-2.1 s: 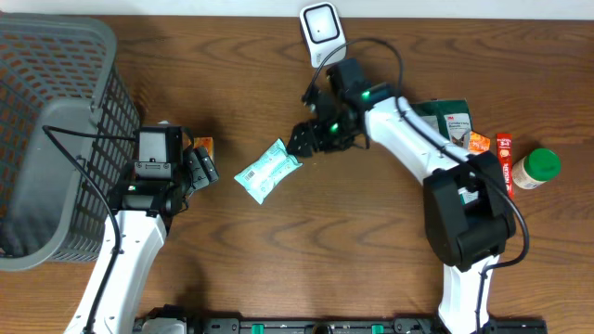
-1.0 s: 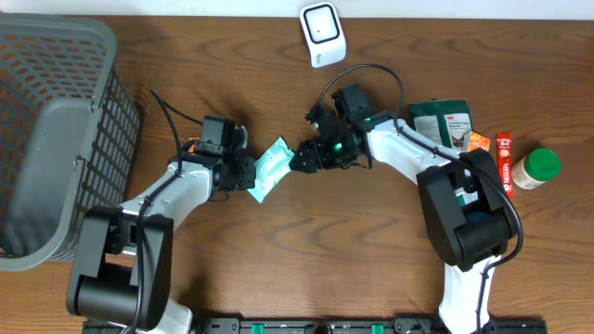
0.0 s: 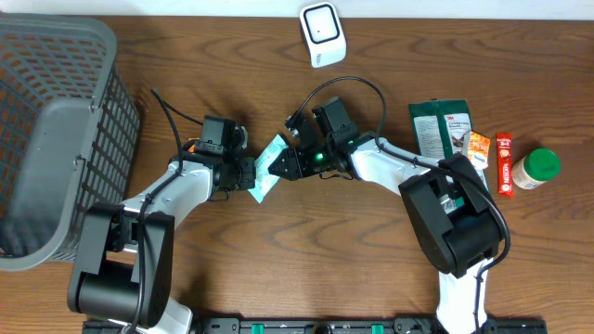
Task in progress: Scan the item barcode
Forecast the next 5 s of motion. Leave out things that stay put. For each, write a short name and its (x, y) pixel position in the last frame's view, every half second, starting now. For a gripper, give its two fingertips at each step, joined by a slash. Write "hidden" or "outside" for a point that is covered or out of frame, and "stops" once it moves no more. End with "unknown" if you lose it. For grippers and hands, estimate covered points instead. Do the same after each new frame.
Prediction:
pale mint wipes packet: (267, 169) (266, 172) (302, 179) (326, 179) (331, 172) (337, 176) (345, 175) (378, 148) (402, 98) (368, 70) (335, 41)
robot's left gripper: (248, 176)/(249, 176) (247, 170)/(249, 170) (211, 151)/(214, 151) (160, 178)/(169, 175) (161, 185)/(177, 178) (155, 186)/(176, 177) (140, 191)/(176, 173) stops
robot's right gripper: (270, 170)/(280, 168) (274, 172)/(274, 172) (322, 184)/(323, 184) (334, 186)/(334, 186) (352, 173)/(352, 173) (358, 178)/(358, 177) (358, 176)/(358, 176) (407, 168)/(408, 168) (392, 73)/(392, 73) (328, 3)/(328, 3) (315, 29)/(315, 28)

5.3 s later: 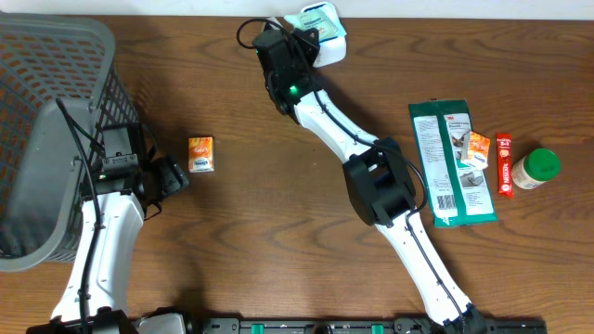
pale mint wipes packet: (316, 24) (339, 61) (362, 98) (398, 130) (433, 162) stops
robot's left gripper: (139, 190)/(175, 173) (139, 191)/(175, 173) (139, 190)/(175, 173) (139, 190)/(175, 173) (139, 190)/(175, 173) (139, 191)/(175, 173) (139, 191)/(175, 173) (139, 190)/(175, 172) (180, 162)/(193, 158) (182, 145)/(213, 143) (213, 166)/(240, 162)
robot's right gripper: (316, 33)/(316, 33) (317, 23)/(317, 22) (368, 104)/(368, 103) (421, 161)/(421, 161) (437, 161)/(481, 151) (382, 147)/(387, 147) (414, 167)/(421, 167) (356, 157)/(383, 159) (337, 164)/(364, 161) stops

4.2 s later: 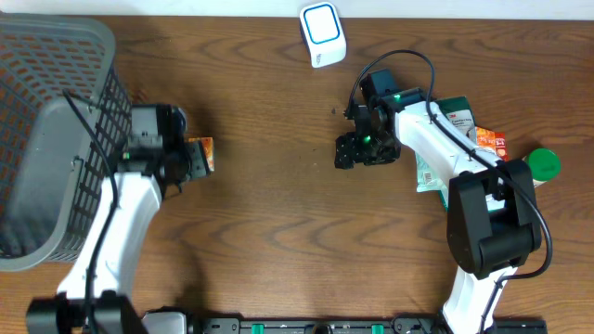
small orange tissue pack: (201, 155) (205, 154) (212, 153) (221, 150) (227, 152) (286, 160) (302, 154) (304, 159) (309, 166) (313, 173) (328, 171)
robot's left gripper: (182, 160)/(205, 156) (189, 152)/(218, 150) (238, 169)/(264, 167) (205, 145)/(237, 140) (200, 141)/(230, 135) (265, 168)/(293, 168) (277, 150)/(306, 154) (265, 149)/(290, 151) (287, 173)/(311, 174) (278, 170)/(302, 170) (259, 153)/(284, 152)
robot's right gripper: (337, 164)/(363, 161) (337, 164)/(364, 161) (338, 164)/(365, 161) (338, 164)/(365, 160) (338, 162)/(365, 159) (338, 163)/(365, 159) (338, 163)/(365, 159) (338, 163)/(365, 160) (326, 163)/(348, 165) (310, 179)/(320, 181) (332, 176)/(335, 176)

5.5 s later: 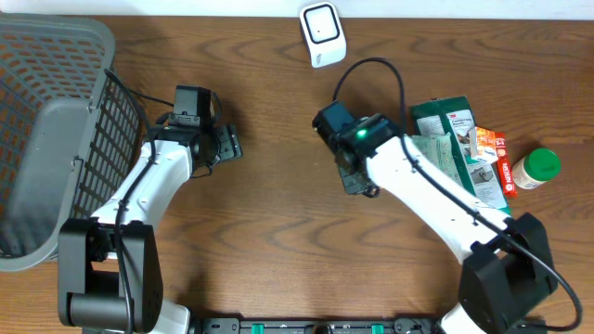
robot's right gripper: (373, 177)/(375, 176) (359, 191)/(368, 185) (354, 196)/(368, 186) (357, 193)/(368, 186) (364, 193)/(368, 190) (342, 178)/(343, 178) (343, 180)/(343, 180) (350, 181)/(358, 183) (346, 181)/(369, 185) (350, 159)/(384, 160) (345, 149)/(387, 145)

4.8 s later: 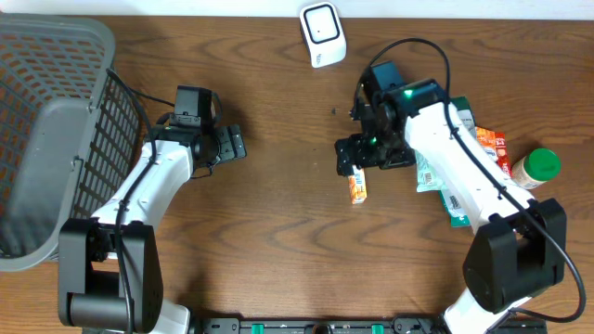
small orange tissue pack: (357, 184) (357, 184) (357, 184) (357, 184) (357, 184) (357, 184) (353, 184) (336, 187) stops
robot's right gripper: (340, 171)/(382, 165) (403, 127)/(444, 137) (416, 126)/(457, 138) (416, 126)/(457, 138) (411, 131)/(451, 143) (427, 146)/(427, 146) (356, 182)/(356, 182) (338, 162)/(371, 165) (342, 189)/(354, 192) (338, 187)/(350, 189) (340, 187)/(344, 188)

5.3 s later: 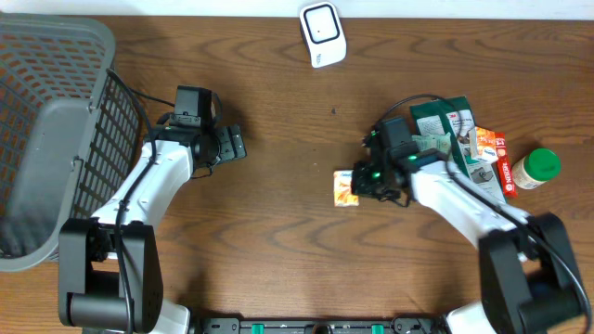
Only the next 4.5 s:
small orange tissue pack: (346, 188) (401, 137) (383, 86) (347, 34) (331, 16) (330, 20) (350, 55) (405, 138) (449, 155) (467, 160)
robot's right gripper: (352, 186)/(352, 186) (411, 139)/(411, 139) (420, 53)/(420, 53) (344, 8)/(344, 8) (322, 25)/(322, 25) (326, 22)/(326, 22) (346, 23)/(346, 23) (408, 127)/(408, 127) (456, 153)/(474, 151) (439, 147)/(484, 145)

